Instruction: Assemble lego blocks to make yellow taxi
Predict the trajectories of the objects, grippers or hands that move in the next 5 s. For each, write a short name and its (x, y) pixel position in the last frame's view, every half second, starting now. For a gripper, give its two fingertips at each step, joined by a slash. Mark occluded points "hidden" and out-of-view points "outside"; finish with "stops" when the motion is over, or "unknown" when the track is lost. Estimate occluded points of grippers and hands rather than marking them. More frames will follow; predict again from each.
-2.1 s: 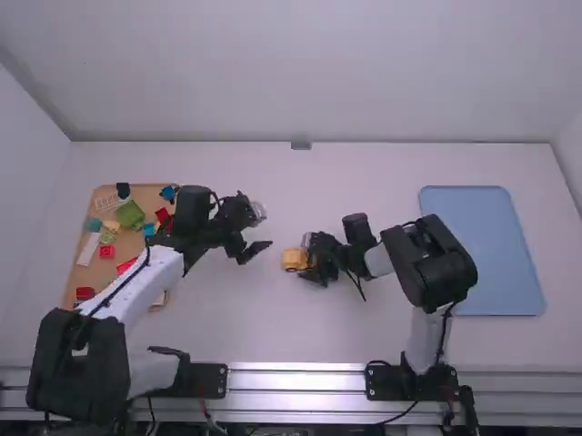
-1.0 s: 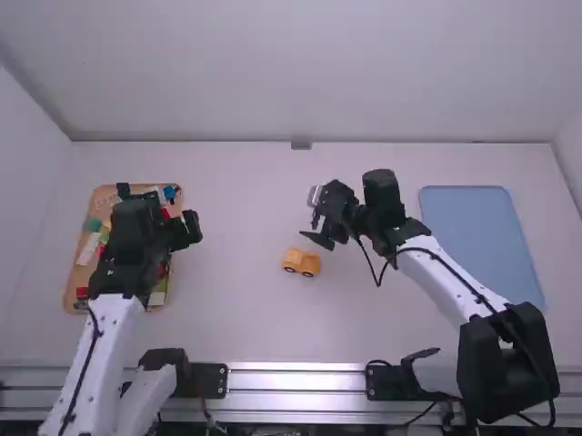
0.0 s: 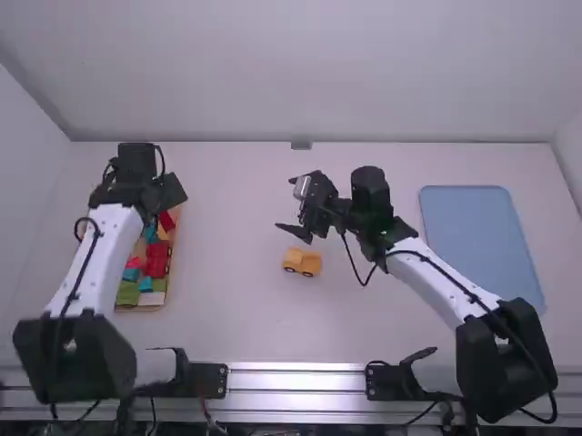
robot's left gripper: (134, 210)/(172, 191) (123, 223)/(153, 200) (103, 249)/(124, 216) (79, 239)/(103, 203) (61, 234)/(83, 198) (79, 227)/(98, 201) (96, 227)/(107, 211) (110, 234)/(118, 221) (103, 227)/(112, 212) (87, 226)/(96, 215) (104, 233)/(113, 223)
robot's right gripper: (277, 223)/(289, 182) (287, 218)/(301, 178) (286, 216)/(301, 176) (277, 213)/(286, 172) (266, 207)/(273, 167) stops

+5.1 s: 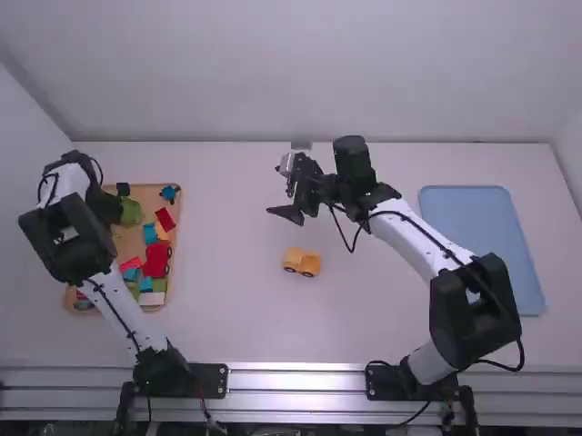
small yellow lego brick: (112, 228) hidden hidden (115, 221) hidden hidden hidden hidden hidden (217, 193) (231, 193)
green lego vehicle piece: (127, 212) (135, 204) stops
robot's left gripper: (108, 234)/(116, 224) (118, 228)/(126, 219) (121, 234)/(129, 224) (107, 225)/(116, 214) (113, 227)/(119, 218) (116, 226)/(122, 215) (117, 231)/(125, 218) (121, 230)/(124, 224) (115, 216)/(119, 210) (160, 186)/(167, 184) (247, 204)/(254, 208)
robot's right gripper: (268, 209)/(276, 169) (269, 210)/(276, 171) (269, 209)/(277, 170) (269, 209)/(277, 170) (269, 209)/(277, 170) (269, 209)/(278, 170) (270, 210)/(278, 172) (270, 211)/(278, 173) (268, 214)/(275, 175) (265, 192)/(281, 160) (275, 205)/(284, 186)

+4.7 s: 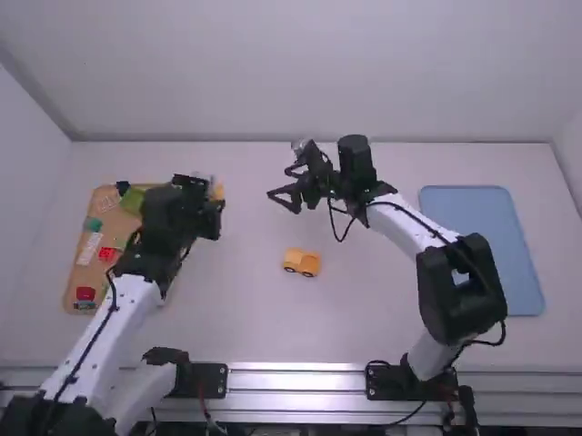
small yellow lego brick: (217, 193) (239, 193) (261, 192) (278, 193) (277, 191) (274, 189) (274, 190) (280, 188) (295, 197) (292, 206) (289, 207)
robot's left gripper: (211, 199)/(218, 200) (253, 203)/(259, 207) (264, 198)/(271, 202) (274, 197)/(280, 201) (274, 197)/(281, 200) (272, 196)/(279, 199) (273, 195)/(280, 198) (262, 195)/(294, 211) (270, 189)/(288, 214) (287, 199)/(293, 227) (291, 206)/(293, 220)
robot's right gripper: (269, 193)/(284, 170) (276, 209)/(281, 188) (270, 202)/(276, 178) (269, 196)/(277, 180) (268, 194)/(275, 181) (267, 194)/(275, 181) (269, 191)/(273, 184) (271, 189)/(275, 183) (299, 195)/(299, 186) (292, 209)/(289, 201) (288, 209)/(286, 200)

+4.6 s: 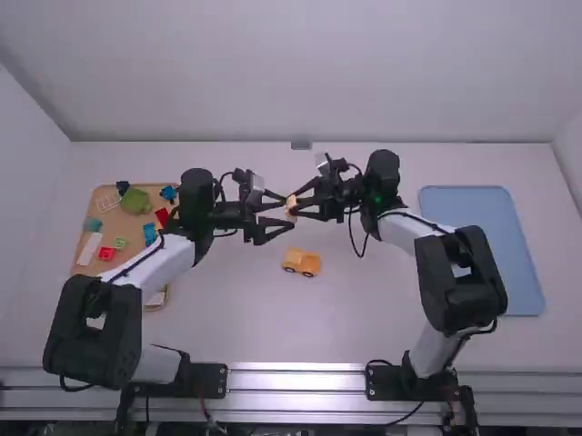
small yellow lego brick: (291, 208) (288, 207) (286, 205) (285, 205) (285, 205) (285, 205) hidden hidden hidden hidden (339, 263)
robot's left gripper: (289, 201)/(294, 225) (292, 209)/(293, 218) (290, 208)/(292, 216) (275, 202)/(281, 206) (254, 190)/(263, 194) (283, 215)/(290, 221) (332, 240)/(335, 250) (336, 258)/(338, 267) (335, 255)/(336, 270) (333, 240)/(337, 273) (305, 200)/(317, 236)
robot's right gripper: (291, 210)/(288, 201) (288, 210)/(286, 200) (294, 210)/(290, 179) (314, 172)/(327, 155) (319, 178)/(356, 164) (342, 208)/(385, 197) (375, 245)/(423, 235) (378, 258)/(426, 245) (378, 258)/(425, 245) (379, 256)/(428, 241) (352, 223)/(396, 202)

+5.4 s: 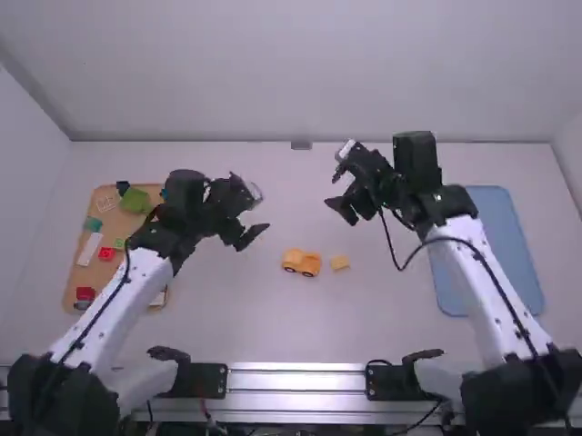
small yellow lego brick: (339, 263) (339, 263) (339, 263) (339, 263) (339, 263) (339, 263) (339, 265) (337, 273) (337, 261) (336, 252) (327, 256)
robot's left gripper: (249, 192)/(271, 226) (239, 200)/(263, 233) (276, 221)/(283, 258) (288, 232)/(286, 269) (288, 234)/(286, 271) (289, 234)/(287, 271) (298, 239)/(294, 276) (301, 246)/(299, 281) (301, 247)/(300, 276) (309, 256)/(307, 276) (311, 253)/(311, 273)
robot's right gripper: (327, 201)/(352, 167) (327, 224)/(338, 193) (354, 263)/(346, 225) (343, 261)/(345, 224) (343, 271)/(344, 239) (341, 277)/(335, 250) (340, 269)/(338, 257) (340, 279)/(338, 269) (340, 267)/(338, 257) (339, 257)/(337, 247) (335, 259)/(335, 248)

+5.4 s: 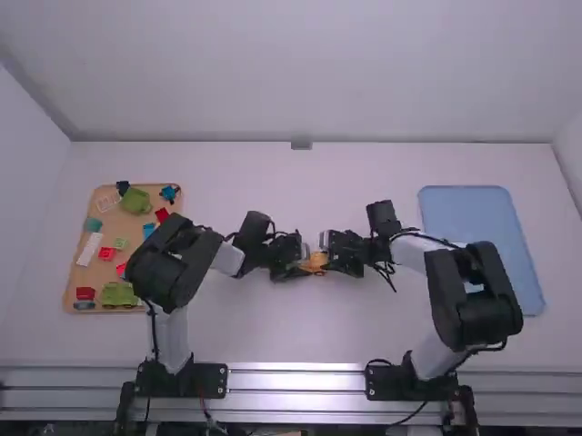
small yellow lego brick: (319, 259) (316, 263) (313, 264) (311, 261) (312, 262) (313, 262) (313, 261) (313, 259) (311, 256) (310, 252) (309, 250)
robot's left gripper: (307, 253)/(308, 273) (305, 259)/(307, 279) (306, 258)/(307, 278) (305, 258)/(306, 278) (305, 258)/(307, 278) (305, 258)/(307, 278) (306, 258)/(307, 278) (303, 255)/(305, 275) (304, 255)/(306, 275) (300, 245)/(302, 265) (288, 236)/(295, 268)
robot's right gripper: (321, 265)/(322, 255) (321, 267)/(321, 257) (317, 270)/(317, 260) (316, 266)/(317, 255) (317, 269)/(317, 259) (314, 279)/(313, 256) (318, 255)/(318, 255) (308, 262)/(308, 262) (312, 271)/(313, 253) (316, 243)/(324, 204) (315, 236)/(324, 197)

